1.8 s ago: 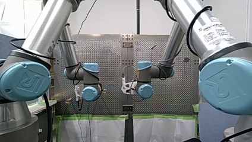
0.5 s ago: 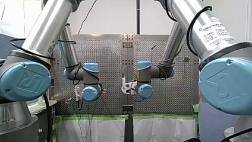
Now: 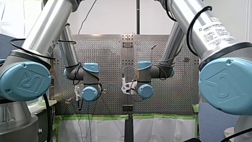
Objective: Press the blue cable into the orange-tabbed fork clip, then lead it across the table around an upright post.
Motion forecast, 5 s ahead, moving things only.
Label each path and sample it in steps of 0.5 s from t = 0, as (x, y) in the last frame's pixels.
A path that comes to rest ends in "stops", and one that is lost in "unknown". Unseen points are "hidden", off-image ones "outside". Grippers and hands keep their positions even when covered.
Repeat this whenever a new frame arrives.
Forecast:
blue cable: (89, 109) (89, 109) (88, 111) (88, 112) (87, 114) (87, 112) (85, 111) (84, 111) (84, 112) stops
robot's left gripper: (99, 87) (99, 87) (98, 92) (98, 92) (98, 92) (96, 87) (93, 91) (89, 93) (92, 94) (95, 98) (91, 99)
robot's right gripper: (135, 84) (135, 84) (135, 84) (142, 89) (146, 102) (140, 90) (135, 90) (135, 89) (132, 95) (133, 100) (132, 100)

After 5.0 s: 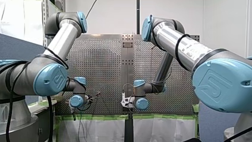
robot's left gripper: (91, 99) (92, 98) (92, 96) (91, 96) (91, 97) (91, 95) (89, 93) (89, 94) (86, 97) (87, 103) (89, 100)
robot's right gripper: (132, 100) (133, 99) (134, 98) (138, 97) (139, 97) (141, 96) stops

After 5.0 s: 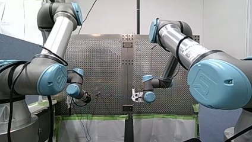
robot's left gripper: (89, 100) (94, 97) (94, 96) (94, 96) (99, 95) (104, 94) (103, 97) (103, 95) (105, 95) (106, 93) (105, 93)

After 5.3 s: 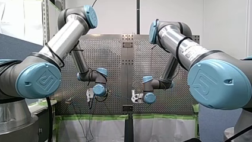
blue cable: (91, 111) (93, 109) (94, 104) (96, 101) (96, 100) (97, 97) (98, 95) (98, 94) (98, 93) (99, 91) (100, 90)
robot's left gripper: (105, 93) (110, 92) (114, 85) (114, 75) (114, 73) (117, 69) (120, 64) (120, 62) (121, 59) (123, 52) (125, 50)
robot's right gripper: (142, 97) (142, 92) (143, 83) (142, 76) (142, 68) (140, 64) (140, 56) (139, 53) (140, 48) (142, 44) (145, 41)

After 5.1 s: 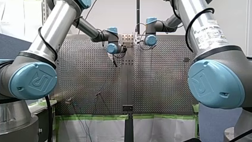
blue cable: (100, 90) (102, 89) (106, 91) (109, 92) (110, 91) (110, 90) (110, 90) (110, 90) (111, 91) (112, 93) (112, 93)
robot's left gripper: (125, 48) (128, 43) (130, 41) (130, 40) (129, 40) (128, 40) (128, 40) (129, 41) (129, 44) (129, 52) (129, 53)
robot's right gripper: (145, 40) (149, 38) (152, 37) (154, 37) (157, 37) (159, 37) (160, 38) (161, 40) (163, 43) (163, 45) (163, 49)

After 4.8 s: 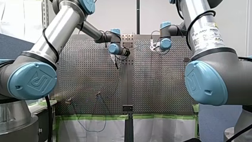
robot's left gripper: (129, 53) (129, 54) (128, 56) (127, 61) (124, 72) (119, 76) (117, 81) (116, 83) stops
robot's right gripper: (163, 48) (162, 52) (162, 54) (163, 55) (163, 56) (163, 56) (163, 56) (163, 56) (163, 58) (163, 58) (163, 60)

